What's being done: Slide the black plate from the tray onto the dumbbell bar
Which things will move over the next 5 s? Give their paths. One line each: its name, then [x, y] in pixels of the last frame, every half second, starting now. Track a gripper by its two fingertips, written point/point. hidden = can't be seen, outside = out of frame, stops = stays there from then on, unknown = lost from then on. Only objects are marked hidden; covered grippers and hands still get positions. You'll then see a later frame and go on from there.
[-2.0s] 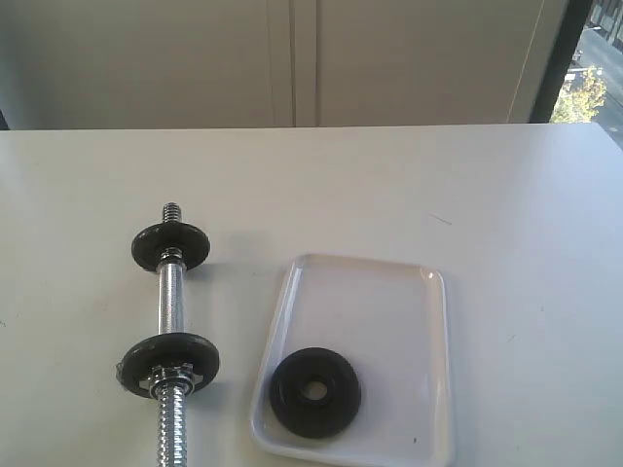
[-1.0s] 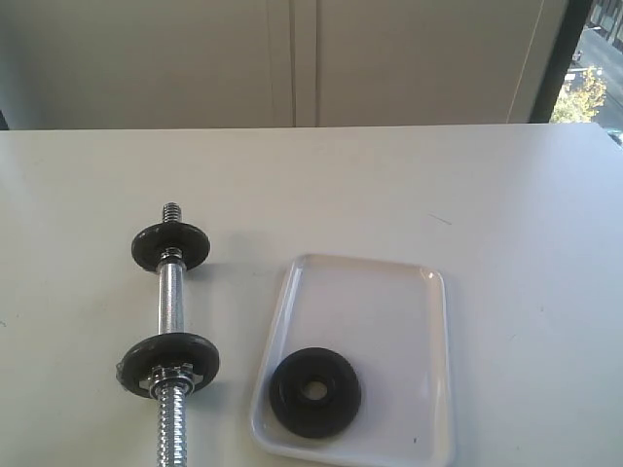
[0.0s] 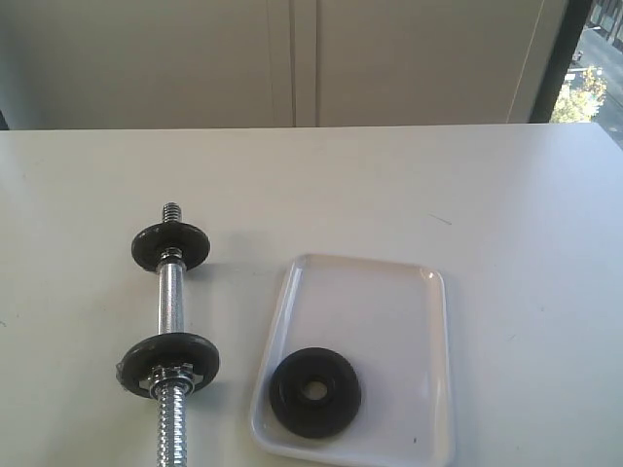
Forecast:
chrome dumbbell bar with plates: [170, 323] [170, 323] [170, 323] [170, 323] [170, 323] [171, 323] [173, 323] [170, 323] [149, 324] [124, 327] [108, 330]
robot's left gripper: outside outside [81, 250]/[85, 250] [149, 248]/[152, 249] [129, 260]/[173, 261] [140, 290]/[209, 280] [160, 294]/[224, 283] [179, 290]/[215, 283] [172, 289]/[200, 290] [144, 297]/[172, 303] [142, 292]/[167, 304]

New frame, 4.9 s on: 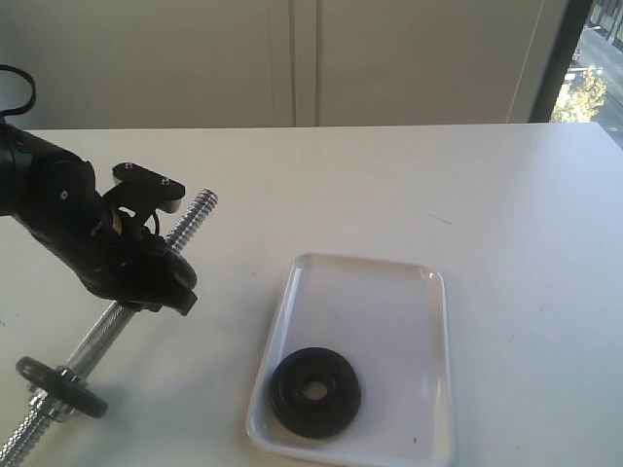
chrome dumbbell bar with plates: [108, 329] [108, 336] [119, 348] stops
robot's left gripper: [138, 289]/[165, 300] [144, 298]/[167, 312] [166, 315]/[186, 332] stops
robot's right gripper: outside outside outside outside [492, 275]/[492, 275] [377, 336]/[377, 336] [309, 395]/[364, 307] [299, 408]/[351, 322] [287, 443]/[336, 353] [295, 448]/[340, 357] [298, 457]/[344, 366]

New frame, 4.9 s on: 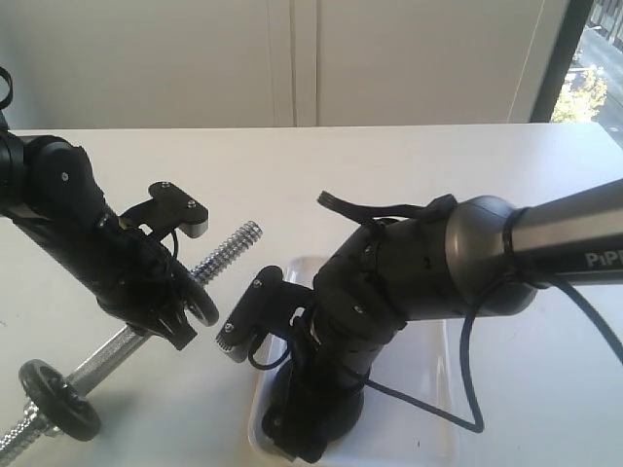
black weight plate: [318, 396] [318, 398] [318, 398] [351, 380] [354, 329] [340, 265] [335, 241] [326, 235] [319, 233] [324, 232] [328, 236]
chrome dumbbell bar with plates: [119, 348] [119, 348] [119, 348] [119, 348] [119, 348] [134, 356] [147, 361] [154, 360] [158, 360] stops
robot's left gripper: [166, 315]/[186, 332] [166, 315]/[186, 332] [166, 315]/[186, 332] [166, 315]/[186, 332] [166, 315]/[186, 332] [174, 319]/[193, 338] [205, 331]/[220, 353] [212, 331]/[227, 354] [218, 331]/[232, 353] stops
robot's right gripper: [297, 454]/[343, 363] [299, 460]/[345, 370] [302, 458]/[345, 375] [336, 435]/[379, 354] [324, 362]/[379, 317] [312, 239]/[350, 245] [313, 221]/[345, 244] [308, 216]/[340, 243] [295, 220]/[327, 248] [300, 217]/[331, 246] [309, 220]/[340, 250]

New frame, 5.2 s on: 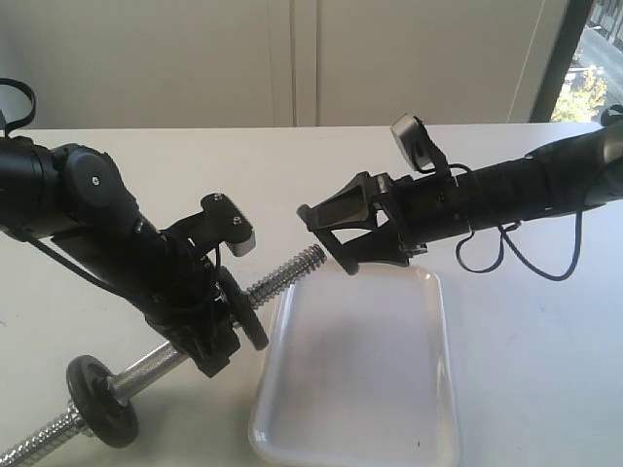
black weight plate: [328, 239] [320, 241] [315, 237] [310, 225] [295, 226] [274, 239] [255, 251] [239, 252] [225, 246] [213, 241] [211, 244]
chrome dumbbell bar with plates: [161, 359] [161, 359] [165, 357] [172, 350] [176, 345] [176, 342] [173, 340] [166, 336] [156, 330] [149, 325] [152, 325]
robot's left gripper: [221, 330]/[236, 351] [221, 329]/[236, 350] [220, 325]/[237, 345] [226, 312]/[246, 328] [227, 306]/[248, 321] [229, 298]/[251, 312] [229, 296]/[251, 310] [227, 288]/[250, 301] [201, 275]/[225, 282] [192, 283]/[216, 289] [190, 289]/[216, 289]
robot's right gripper: [308, 222]/[340, 252] [298, 228]/[331, 256] [293, 225]/[326, 254] [292, 205]/[324, 236] [277, 201]/[310, 233] [243, 230]/[282, 257] [228, 241]/[271, 267] [247, 208]/[280, 243] [297, 192]/[326, 236] [309, 213]/[315, 223] [312, 219]/[312, 219]

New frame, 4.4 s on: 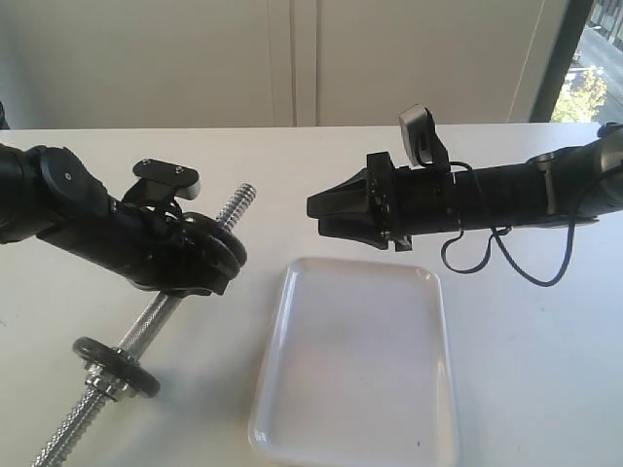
robot's left gripper: [192, 278]/[217, 284] [190, 289]/[215, 291] [190, 288]/[216, 288] [182, 279]/[229, 278] [153, 288]/[204, 285] [115, 232]/[145, 233] outside outside outside outside outside
robot's right gripper: [305, 207]/[318, 228] [312, 219]/[312, 219] [312, 219]/[312, 219] [312, 219]/[312, 219] [312, 219]/[312, 219] [312, 213]/[312, 213] [397, 94]/[397, 94] outside outside stops

